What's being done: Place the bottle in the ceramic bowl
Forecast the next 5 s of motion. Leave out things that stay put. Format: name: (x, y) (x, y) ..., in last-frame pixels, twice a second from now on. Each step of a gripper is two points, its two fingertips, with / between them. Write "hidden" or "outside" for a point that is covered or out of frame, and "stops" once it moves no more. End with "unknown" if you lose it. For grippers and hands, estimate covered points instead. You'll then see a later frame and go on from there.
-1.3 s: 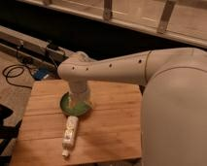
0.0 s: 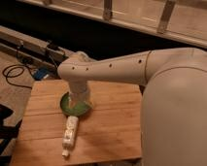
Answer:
white plastic bottle: (70, 135) (70, 135) (70, 135) (70, 135) (70, 135) (70, 135) (70, 135) (70, 135) (70, 135) (70, 135) (71, 129)
robot's right gripper: (72, 108)/(93, 106) (72, 108)/(93, 106) (72, 108)/(93, 106) (65, 118)/(86, 114) (64, 120)/(85, 117) (64, 120)/(85, 116) (65, 122)/(85, 118) (63, 126)/(83, 124) (60, 130)/(80, 128) (60, 133)/(79, 131) (66, 133)/(73, 132)

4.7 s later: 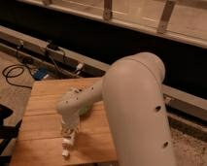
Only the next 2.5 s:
white plastic bottle: (70, 135) (71, 125) (72, 115) (73, 106) (73, 98) (73, 91)
robot's right gripper: (62, 134)/(77, 131) (68, 133)/(70, 132) (70, 122)/(72, 122) (75, 99)/(76, 98) (73, 89)/(75, 89) (67, 91)/(81, 87)

